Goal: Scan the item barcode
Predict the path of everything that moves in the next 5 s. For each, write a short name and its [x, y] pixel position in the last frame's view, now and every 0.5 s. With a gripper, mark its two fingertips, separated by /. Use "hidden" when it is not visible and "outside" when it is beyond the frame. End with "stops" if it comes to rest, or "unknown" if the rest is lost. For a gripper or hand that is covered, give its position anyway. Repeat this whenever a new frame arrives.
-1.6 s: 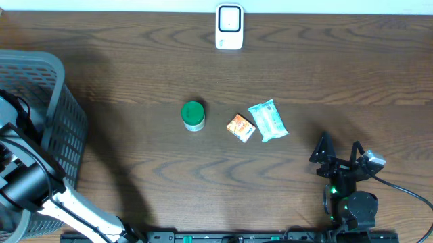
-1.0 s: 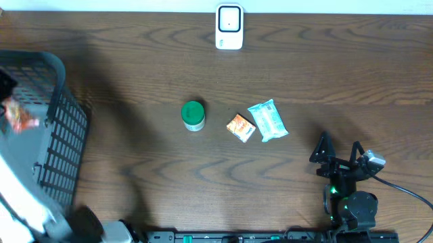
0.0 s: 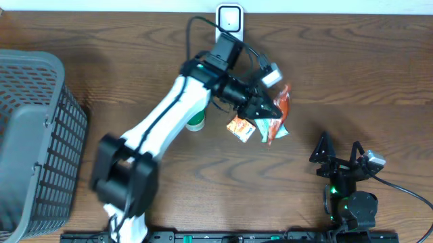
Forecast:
red candy bar: [279, 113] [288, 124] [296, 135] [305, 146] stops
light teal wipes packet: [268, 120] [268, 120] [268, 120] [268, 120] [268, 120] [268, 120] [268, 120] [268, 120] [261, 124] [262, 123] [275, 116]
small orange tissue pack: [241, 128] [241, 128] [241, 128] [241, 128] [241, 128] [241, 128] [241, 128] [241, 128] [234, 127] [229, 127] [229, 127]
robot's left gripper: [284, 113]/[285, 115] [283, 126]/[283, 128] [264, 98]/[269, 111] outside/[239, 23] outside/[67, 19] outside/[50, 46] outside/[25, 65] outside/[26, 66] outside/[27, 65] outside/[27, 65] outside/[42, 62]
robot's right gripper: [326, 131]/[355, 142] [326, 131]/[355, 142] [326, 131]/[355, 142] [326, 131]/[355, 142] [317, 130]/[347, 132] [285, 132]/[317, 134] [292, 111]/[316, 123] [269, 112]/[285, 123] [258, 115]/[269, 128] [263, 134]/[263, 134] [295, 109]/[307, 115]

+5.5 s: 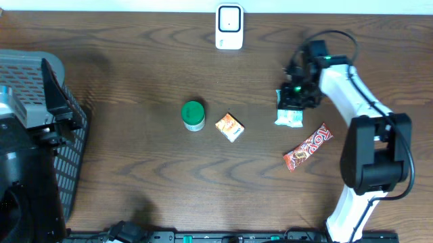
light teal wipes packet: [289, 108] [289, 108] [292, 108] [294, 107] [296, 104] [300, 101] [300, 101] [300, 101] [300, 101] [298, 104] [287, 111]
robot's left gripper: outside/[45, 61] outside/[45, 61] outside/[44, 60] outside/[44, 60] outside/[44, 60] outside/[47, 60] outside/[47, 60] outside/[45, 60] outside/[17, 65] outside/[20, 69] outside/[23, 71]
robot's right gripper: [277, 105]/[280, 105] [269, 111]/[269, 111] [291, 126]/[291, 126] [287, 128]/[290, 128] [272, 126]/[272, 126] [311, 116]/[312, 116] [308, 93]/[334, 108] [319, 95]/[341, 109] [307, 86]/[325, 96] [295, 98]/[309, 106] [294, 118]/[294, 118]

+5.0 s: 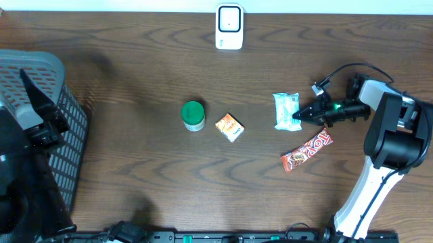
light teal wipes packet: [287, 111] [289, 108] [280, 131] [280, 131] [280, 131] hidden [294, 119] [256, 137] [248, 141] stops
robot's left gripper: outside/[23, 71] outside/[23, 70] outside/[30, 75] outside/[35, 77] outside/[42, 82] outside/[46, 87] outside/[48, 90] outside/[48, 90] outside/[48, 89] outside/[50, 93] outside/[50, 93]
robot's right gripper: [294, 118]/[294, 118] [299, 102]/[299, 102] [271, 97]/[285, 91] [284, 116]/[314, 120] [266, 134]/[298, 126] [264, 139]/[293, 128] [284, 127]/[284, 127] [246, 129]/[246, 129] [248, 133]/[259, 132] [251, 123]/[277, 121] [250, 127]/[268, 125]

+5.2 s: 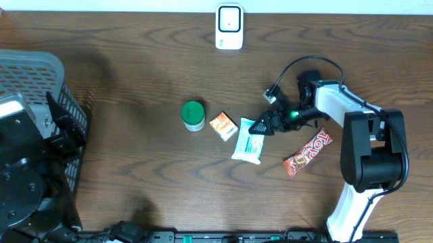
light teal wipes packet: [248, 141] [246, 145] [243, 150] hidden hidden hidden [273, 105] [260, 123] [248, 140] stops
small orange tissue pack: [223, 126] [219, 127] [214, 128] [214, 128] [214, 128] hidden hidden hidden [214, 128] stops
robot's left gripper: outside/[50, 93] outside/[53, 96] outside/[56, 102] stops
robot's right gripper: [249, 132]/[264, 130] [243, 136]/[252, 133] [249, 137]/[249, 137] [305, 104]/[305, 104] [262, 115]/[262, 115] [261, 119]/[261, 119] [272, 95]/[272, 95] [231, 138]/[237, 134] [198, 175]/[226, 156] [255, 113]/[285, 111] [251, 124]/[270, 120]

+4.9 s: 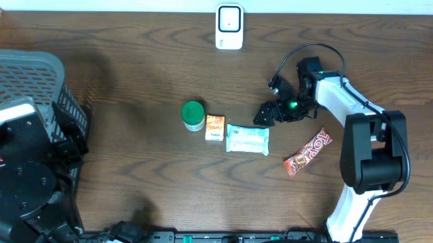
light teal wipes packet: [248, 140] [244, 142] [239, 139] [234, 133] [231, 121] [252, 64] hidden [239, 28] [244, 37] [253, 52] [258, 61]
robot's right gripper: [253, 121]/[273, 118] [245, 137]/[261, 131] [250, 144]/[250, 144] [247, 125]/[247, 125] [243, 122]/[243, 122] [266, 58]/[266, 58] [266, 3]/[266, 3] [232, 27]/[232, 27] [235, 38]/[235, 38] [306, 44]/[306, 44] [276, 61]/[306, 53]

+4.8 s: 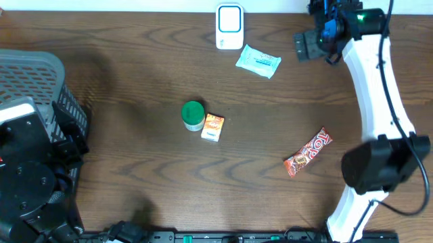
light teal wipes packet: [258, 61] [258, 61] [264, 68] [271, 77] [297, 96] [336, 121] [372, 145] [382, 146] [391, 148] [399, 148] [399, 148]
robot's right gripper: [297, 47]/[333, 40] [256, 61]/[281, 46] [250, 69]/[271, 51] [258, 74]/[266, 67] [332, 74]/[347, 70] [412, 112]/[430, 120] [381, 112]/[412, 132] [354, 130]/[383, 144] [382, 140]/[392, 145] [411, 130]/outside [368, 77]/[400, 96]

